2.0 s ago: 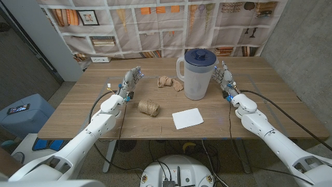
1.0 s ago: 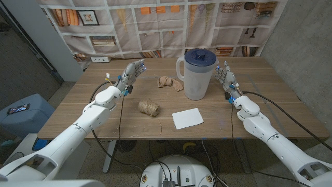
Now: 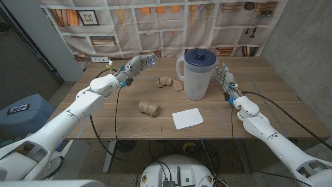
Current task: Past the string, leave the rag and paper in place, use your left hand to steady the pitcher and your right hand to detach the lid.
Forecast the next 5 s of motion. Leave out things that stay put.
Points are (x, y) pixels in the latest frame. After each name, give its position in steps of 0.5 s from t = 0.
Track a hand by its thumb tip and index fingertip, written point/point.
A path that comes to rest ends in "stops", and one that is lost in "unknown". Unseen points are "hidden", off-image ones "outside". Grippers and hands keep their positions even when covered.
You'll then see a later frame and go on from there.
left robot hand: (153, 55)/(152, 59) (157, 55)/(157, 58) (159, 57)/(161, 56) (162, 59)/(165, 57) (165, 62)/(168, 58) (169, 66)/(172, 60) (172, 69)/(175, 61) (175, 70)/(177, 62) (175, 71)/(178, 63) (177, 71)/(180, 63) (179, 72)/(181, 64)

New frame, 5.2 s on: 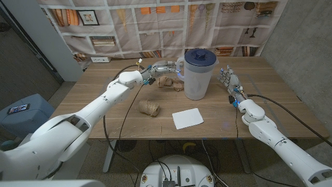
right robot hand: (228, 66)/(222, 69) (229, 66)/(222, 69) (229, 66)/(223, 69) (229, 66)/(223, 69) (229, 66)/(223, 69) (229, 65)/(223, 68) (230, 63)/(224, 66) (231, 60)/(225, 64) (231, 57)/(227, 60) (229, 54)/(228, 56) (226, 52)/(228, 51)

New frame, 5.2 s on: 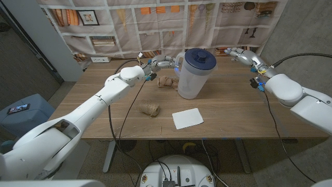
right robot hand: (225, 51)/(228, 49) (219, 52)/(224, 45) (215, 53)/(220, 44) (212, 55)/(215, 44) (210, 57)/(210, 44) (208, 58)/(207, 45) (208, 59)/(205, 47) (207, 61)/(203, 49) (206, 62)/(202, 50) stops

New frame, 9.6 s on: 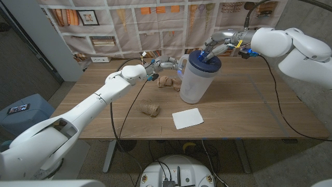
dark blue pitcher lid: (205, 62) (205, 62) (205, 62) (205, 61) (205, 60) (205, 59) (204, 58) (203, 57) (202, 54) (203, 51) (205, 47)
left robot hand: (182, 69)/(182, 66) (182, 69)/(182, 66) (181, 70)/(182, 66) (181, 70)/(182, 66) (181, 70)/(182, 66) (181, 70)/(181, 67) (180, 71)/(180, 68) (179, 72)/(179, 69) (178, 73)/(179, 70) stops
right robot hand: (204, 60)/(202, 53) (204, 59)/(202, 52) (205, 58)/(202, 52) (205, 57)/(203, 51) (204, 56)/(202, 50) (204, 55)/(202, 49) (204, 54)/(202, 48) (203, 52)/(201, 47) (202, 49)/(200, 43) (203, 46)/(201, 40) (205, 42)/(203, 36)

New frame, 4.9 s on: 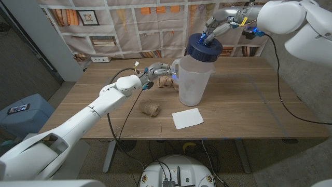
dark blue pitcher lid: (204, 48) (209, 45) (213, 43) (219, 43) (223, 43) (226, 45) (227, 48) (226, 52) (223, 58) (220, 64) (218, 70)
left robot hand: (176, 73)/(176, 70) (174, 73)/(175, 70) (174, 73)/(174, 69) (174, 73)/(173, 68) (173, 73)/(172, 67) (170, 71)/(171, 64) (166, 69)/(167, 63) (161, 66)/(162, 61) (155, 63)/(156, 60) (149, 60)/(150, 58) (143, 59)/(144, 58)
right robot hand: (204, 43)/(202, 37) (208, 40)/(206, 34) (213, 38)/(211, 32) (218, 37)/(217, 32) (222, 37)/(221, 32) (225, 39)/(224, 34) (226, 42)/(225, 38) (225, 47)/(224, 43) (221, 53)/(220, 49) (218, 59)/(217, 55) (215, 65)/(215, 61)

